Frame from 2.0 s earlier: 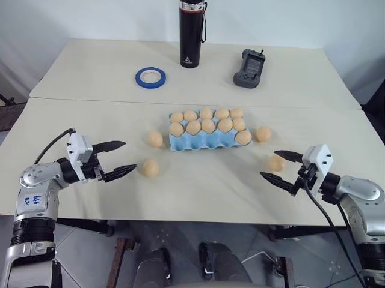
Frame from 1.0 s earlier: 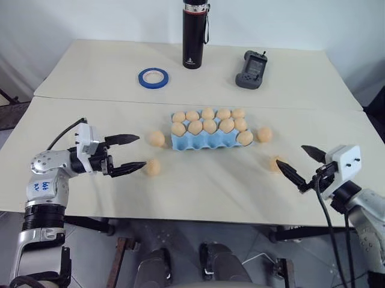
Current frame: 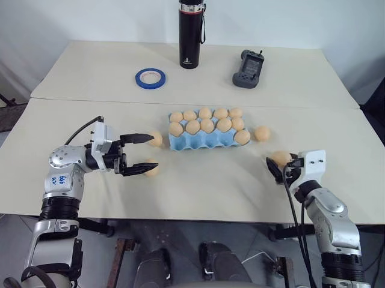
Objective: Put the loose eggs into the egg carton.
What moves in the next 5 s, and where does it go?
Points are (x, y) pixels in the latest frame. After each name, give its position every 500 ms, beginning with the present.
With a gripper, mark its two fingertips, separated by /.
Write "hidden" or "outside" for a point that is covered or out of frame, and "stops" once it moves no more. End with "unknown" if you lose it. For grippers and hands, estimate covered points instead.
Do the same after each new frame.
brown egg: (281, 159) (279, 147) (232, 124) (224, 136) stops
brown egg: (262, 134) (262, 134) hidden hidden (260, 133) (260, 133) (260, 133) (259, 133) (259, 132) (230, 116) (214, 130)
left gripper: (155, 137)/(158, 164) (152, 136)/(158, 163) (149, 136)/(156, 163) (146, 135)/(154, 162) (144, 134)/(151, 160) (140, 132)/(148, 158) (136, 131)/(145, 157) (133, 133)/(143, 160) (133, 132)/(143, 158) (131, 133)/(141, 160) (130, 134)/(141, 160)
right gripper: (286, 154)/(266, 157) (287, 143)/(272, 146) (238, 119)/(225, 123) (233, 120)/(214, 132) (275, 127)/(252, 139) (296, 132)/(271, 143) (291, 123)/(267, 129) (268, 124)/(247, 127) (266, 127)/(251, 128) (238, 112)/(218, 116) (222, 118)/(203, 128)

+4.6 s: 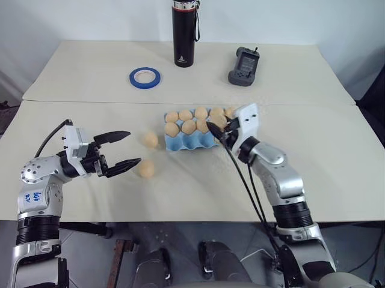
brown egg: (218, 123) (212, 132) (208, 139) (208, 140) (208, 140) (208, 140) (209, 140) (211, 140) stops
brown egg: (146, 169) (146, 169) (146, 169) (148, 169) (149, 169) (149, 169) (151, 166) (160, 156) (179, 138) (203, 125) (197, 133)
brown egg: (150, 140) (150, 140) (151, 140) (152, 140) (153, 140) (153, 140) (154, 140) (155, 139) stops
left gripper: (131, 133)/(141, 159) (129, 135)/(141, 160) (121, 139)/(136, 163) (88, 153)/(112, 169) (103, 153)/(128, 166) (127, 153)/(151, 165) (145, 153)/(167, 164) (154, 148)/(173, 153) (173, 131)/(191, 137) (198, 118)/(214, 126) (195, 120)/(210, 132)
right gripper: (227, 118)/(206, 122) (221, 118)/(202, 129) (223, 122)/(206, 141) (255, 143)/(245, 167) (257, 144)/(248, 167) (258, 144)/(249, 167) (260, 143)/(252, 167) (264, 141)/(255, 165) (268, 142)/(257, 166) (268, 146)/(256, 169) (270, 145)/(257, 167)

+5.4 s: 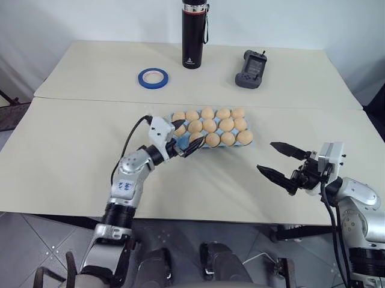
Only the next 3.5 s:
brown egg: hidden (158, 138) (158, 138) (157, 138) (155, 136) (163, 131) (175, 131) (178, 142)
left gripper: (185, 120)/(205, 137) (135, 148)/(152, 166) (136, 140)/(153, 157) (147, 128)/(163, 144) (153, 125)/(166, 138) (160, 128)/(171, 138) (169, 122)/(180, 135) (164, 115)/(175, 136)
right gripper: (270, 143)/(257, 166) (265, 149)/(255, 175) (262, 149)/(253, 174) (262, 147)/(253, 171) (263, 146)/(253, 169) stops

